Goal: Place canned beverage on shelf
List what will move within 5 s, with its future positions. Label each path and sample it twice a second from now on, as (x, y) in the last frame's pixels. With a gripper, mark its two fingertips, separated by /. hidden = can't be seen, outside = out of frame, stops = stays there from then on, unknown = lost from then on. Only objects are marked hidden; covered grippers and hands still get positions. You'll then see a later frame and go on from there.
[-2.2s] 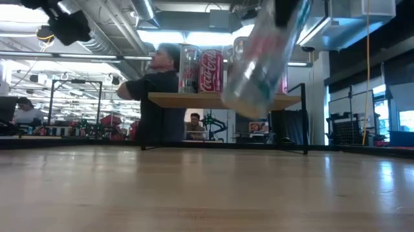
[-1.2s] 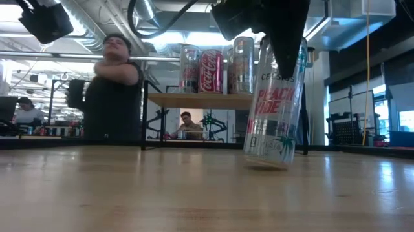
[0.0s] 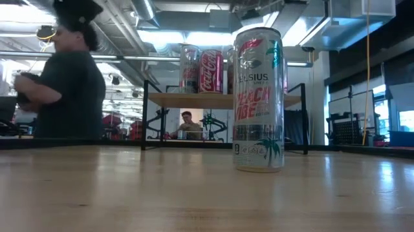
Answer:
silver Celsius Peach Vibe can: (258, 101) (258, 101) (258, 101) (259, 100) (240, 63) (217, 17) (184, 29) (184, 48) (186, 60) (186, 63) (186, 64)
robot's left gripper: (101, 11)/outside (180, 13)/outside (242, 25)/outside (263, 58)/(277, 24) (261, 84)/(279, 59) (215, 9)/outside (184, 13)/(195, 1) (186, 44)/(197, 37) (188, 53)/(198, 46) (188, 60)/(199, 53) (187, 50)/(201, 39)
robot's right gripper: outside/(292, 8) outside outside outside outside outside outside/(382, 42) (383, 28)/(362, 50) (386, 30)/(364, 51) stops

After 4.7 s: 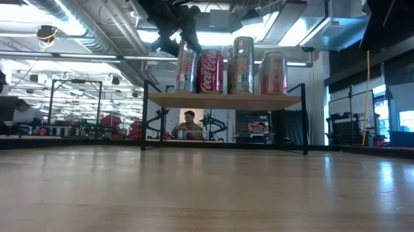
robot's left gripper: (188, 60)/(200, 52) (185, 31)/(198, 17) outside outside outside outside (123, 13)/(116, 5) (119, 20)/(112, 13) (112, 32)/(105, 25) (107, 38)/(99, 32) (104, 41)/(98, 35)
robot's right gripper: (386, 30)/(364, 51) (384, 29)/(363, 50) (387, 15)/(360, 41) outside (279, 23)/(278, 26) (285, 27)/(284, 28) (287, 14)/(287, 16) (288, 35)/(287, 37) (294, 49)/(293, 50) (303, 60)/(302, 62) (303, 62)/(302, 63)

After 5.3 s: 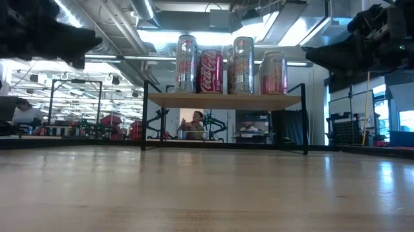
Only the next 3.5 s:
robot's left gripper: (101, 40)/(95, 34) (102, 47)/(95, 42) stops
robot's right gripper: (307, 54)/(306, 56) (320, 63)/(319, 64) (330, 58)/(329, 59) (333, 59)/(332, 60) stops

